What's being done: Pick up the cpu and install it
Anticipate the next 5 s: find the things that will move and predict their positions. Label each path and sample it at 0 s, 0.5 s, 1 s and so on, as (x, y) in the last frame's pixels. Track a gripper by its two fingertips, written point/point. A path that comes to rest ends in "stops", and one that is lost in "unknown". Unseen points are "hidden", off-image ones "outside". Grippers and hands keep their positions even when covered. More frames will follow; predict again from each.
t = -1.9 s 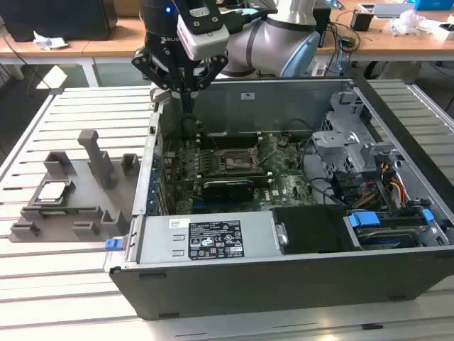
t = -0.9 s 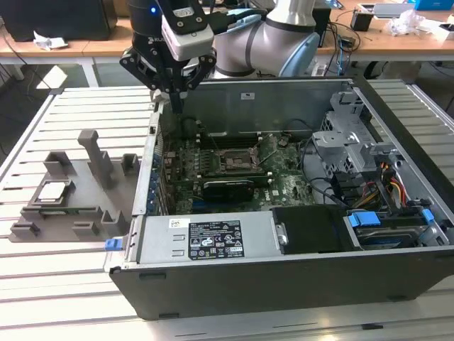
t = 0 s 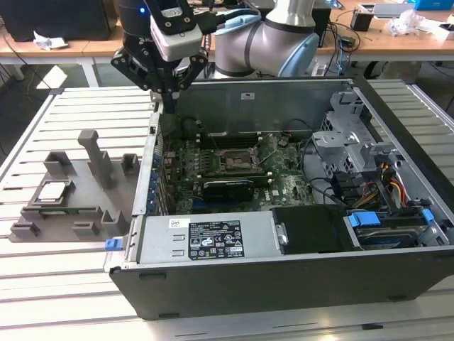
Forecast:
gripper: (175, 111)/(175, 111) (169, 111)/(168, 111) (164, 111)/(163, 111) (158, 111)/(158, 111) (155, 111)/(155, 111) (151, 112)/(150, 112) (147, 112)/(146, 112) (143, 112)/(143, 112) (140, 112)/(140, 112) (138, 112)/(138, 112) (137, 112)/(136, 112)

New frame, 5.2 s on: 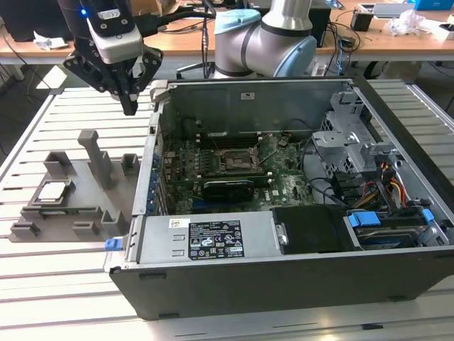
gripper: (136, 112)/(136, 112) (133, 112)/(133, 112) (130, 112)/(130, 112) (127, 112)/(127, 112) (126, 113)/(125, 113) (121, 113)/(121, 113) (111, 113)/(110, 113) (102, 108)/(102, 108) (89, 108)/(88, 108) (76, 108)/(75, 108) (64, 109)/(63, 109)

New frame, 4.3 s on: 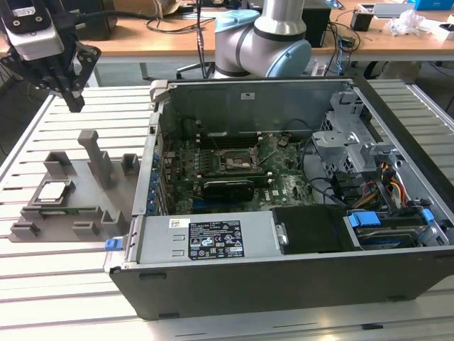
gripper: (81, 108)/(80, 108) (68, 108)/(68, 108) (59, 109)/(58, 109) (51, 109)/(51, 109) (39, 110)/(39, 110) (29, 111)/(29, 111) (16, 111)/(16, 111) (0, 112)/outside stops

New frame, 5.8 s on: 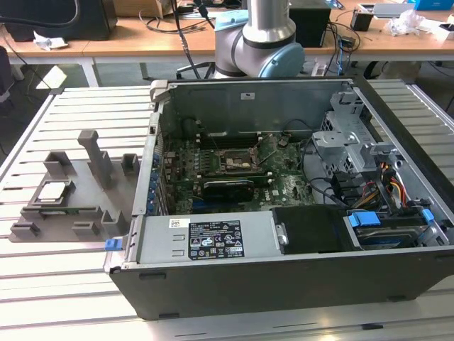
gripper: (10, 111)/outside (14, 110)/outside (15, 113)/outside (16, 112)/outside (17, 115)/outside (20, 119)/outside (21, 121)/outside (23, 123)/outside (24, 126)/outside (25, 128)/outside (27, 130)/outside

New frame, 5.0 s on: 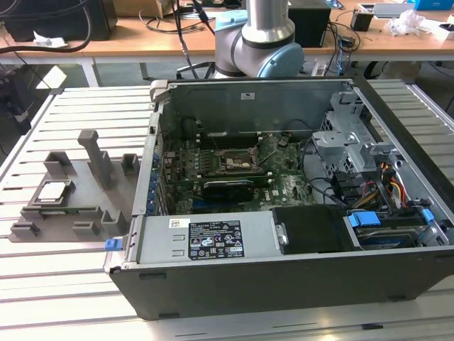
gripper: (27, 130)/outside (29, 133)/outside (30, 135)/outside (31, 137)/outside (34, 140)/(0, 140) (35, 142)/(2, 142) (36, 145)/(4, 145) (38, 147)/(5, 147) (40, 150)/(8, 150) (42, 154)/(11, 154) (44, 157)/(13, 157)

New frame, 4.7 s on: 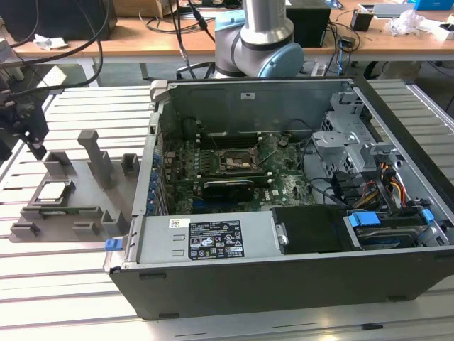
gripper: (43, 155)/(11, 155) (45, 158)/(14, 159) (47, 162)/(16, 162) (49, 164)/(18, 164) (50, 167)/(20, 167) (53, 170)/(23, 170) (54, 173)/(25, 173) (56, 176)/(27, 176) (58, 179)/(30, 179) (60, 182)/(32, 182) (61, 184)/(33, 184)

